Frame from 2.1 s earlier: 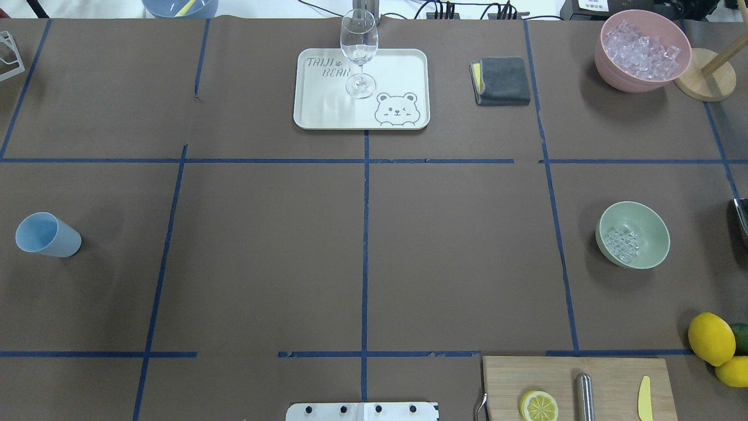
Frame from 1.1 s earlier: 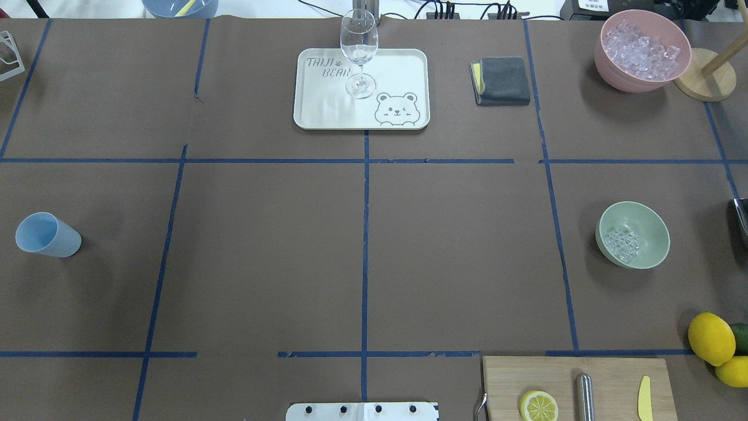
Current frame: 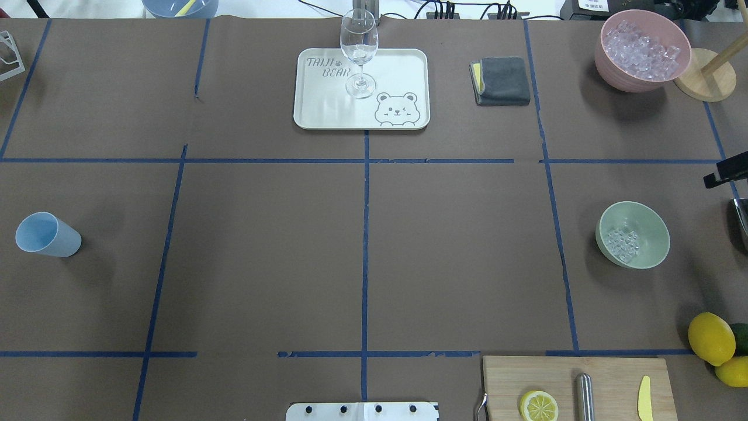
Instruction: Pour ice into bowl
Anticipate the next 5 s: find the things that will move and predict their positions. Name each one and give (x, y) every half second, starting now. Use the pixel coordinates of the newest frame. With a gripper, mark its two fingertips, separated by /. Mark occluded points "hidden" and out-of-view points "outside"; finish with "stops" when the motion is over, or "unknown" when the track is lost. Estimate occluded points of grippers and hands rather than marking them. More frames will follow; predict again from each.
green bowl with ice: (632, 235) (632, 235) (631, 235) (628, 236) (607, 227) (540, 187) (418, 193) (336, 221) (313, 222) (290, 223) (280, 222)
robot's left gripper: outside outside outside outside outside/(11, 191) outside/(19, 197) outside/(32, 205) outside/(33, 205) outside/(33, 205) outside/(32, 208) outside/(20, 235)
robot's right gripper: (715, 181)/outside (651, 213)/(691, 217) (645, 230)/(682, 235) (652, 239)/(660, 240) (637, 236)/(639, 237) (554, 196)/(556, 197) (425, 211)/(427, 211) (369, 233)/(371, 234) (340, 236)/(342, 236) (315, 230)/(318, 230) (286, 216)/(314, 224)

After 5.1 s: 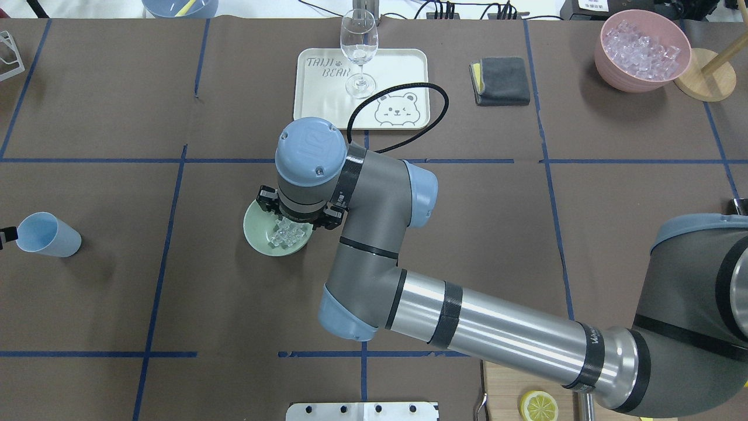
light blue cup: (48, 235) (48, 235) (48, 235) (48, 235) (48, 234) (47, 233) (47, 233) (47, 233) (49, 231) (56, 227) (87, 213)
robot's left gripper: outside/(25, 243) (4, 272)/(49, 270) (11, 267)/(56, 264) (19, 252)/(64, 249) (21, 245)/(66, 242) (34, 240)/(77, 237) (29, 234)/(73, 231) (36, 234)/(78, 230) (44, 232)/(76, 229) (59, 221)/(91, 220) (78, 207)/(113, 213)
robot's right gripper: (283, 209)/(319, 220) (304, 183)/(351, 200) (330, 173)/(377, 191) (341, 175)/(388, 192) (340, 174)/(387, 191) (340, 172)/(387, 189) (340, 170)/(387, 188) (342, 169)/(389, 187) (343, 168)/(390, 186) (352, 167)/(400, 185) (403, 178)/(452, 194)

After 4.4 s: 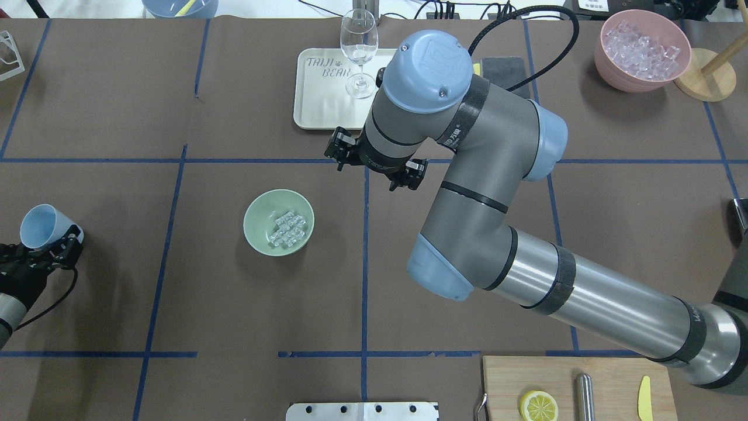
light blue cup: (50, 229) (82, 215) (116, 202) (159, 197) (201, 194) (223, 190) (222, 185) (218, 181) (217, 172) (209, 153) (211, 160)
robot's left gripper: (56, 223)/(87, 222) (74, 209)/(108, 215) (111, 198)/(146, 208) (166, 191)/(200, 204) (196, 185)/(228, 202) (214, 178)/(241, 199) (212, 165)/(230, 190) (212, 159)/(217, 184) (217, 144)/(211, 169) (215, 135)/(201, 158) (215, 135)/(203, 158)
robot's right gripper: (346, 167)/(394, 185) (397, 177)/(446, 193) (413, 176)/(462, 191) (417, 176)/(465, 191) stops

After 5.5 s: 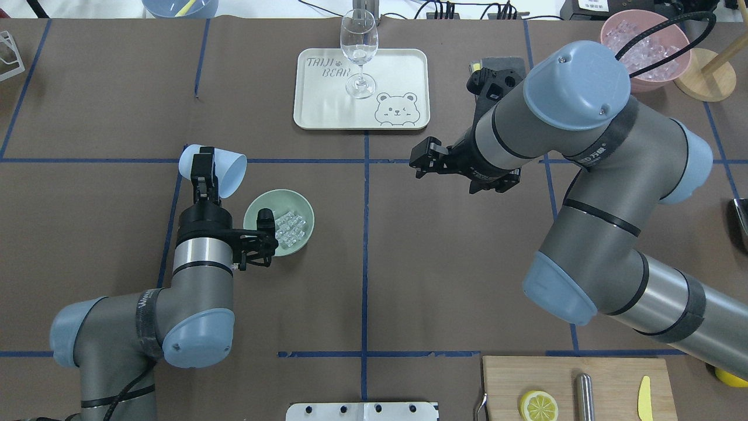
light blue cup: (214, 171) (218, 173) (222, 175) (189, 180) (115, 198) (81, 210) (68, 208) (55, 207) (50, 208) (53, 212) (57, 216)
robot's left gripper: (209, 147)/(212, 174) (206, 157)/(222, 183) (200, 162)/(226, 184) (138, 176)/(172, 195) (92, 190)/(128, 206) (74, 211)/(108, 223) (42, 208)/(76, 216) (38, 204)/(72, 209) (50, 207)/(81, 208) (49, 212)/(79, 213) (56, 217)/(86, 219)

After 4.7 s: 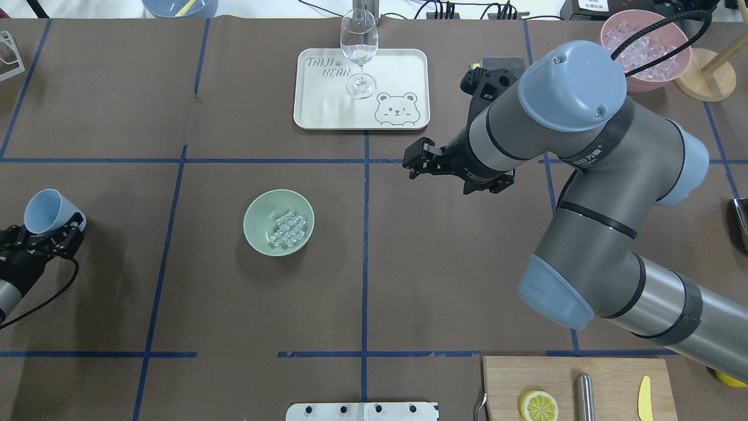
light blue cup: (54, 214) (59, 217) (63, 223) stops
robot's left gripper: (51, 214)/(82, 215) (58, 218)/(88, 220) (53, 222)/(94, 225) (54, 227)/(95, 231) (47, 239)/(88, 244) (30, 249)/(72, 257) (1, 264)/(43, 276) outside/(12, 274) outside outside outside
robot's right gripper: (414, 174)/(463, 188) (414, 174)/(463, 188) (414, 173)/(464, 187) (414, 173)/(464, 187) (403, 183)/(452, 196) (361, 190)/(409, 202) (311, 193)/(357, 203) (291, 210)/(335, 218) (290, 226)/(331, 233) (302, 232)/(317, 234) (306, 226)/(308, 226)

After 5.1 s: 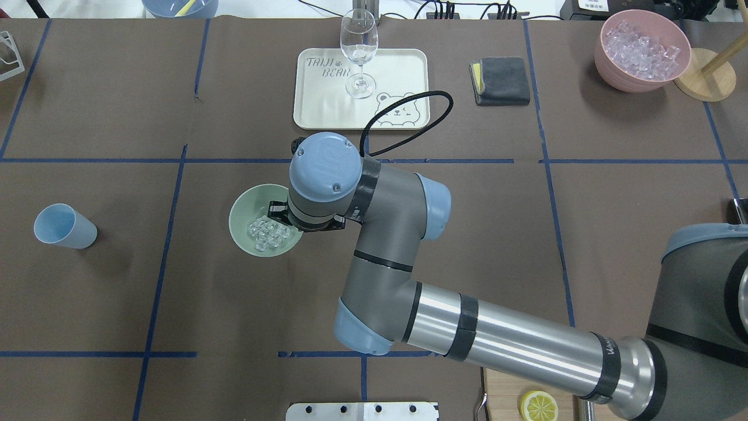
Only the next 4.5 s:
green bowl with ice: (267, 220) (419, 185) (514, 193) (603, 206) (657, 214) stops
robot's right gripper: (315, 222)/(318, 222) (444, 191)/(447, 191) (585, 186)/(587, 186) (666, 199)/(668, 199) (685, 211)/(688, 210) (684, 205)/(718, 202) (746, 185)/outside outside outside outside

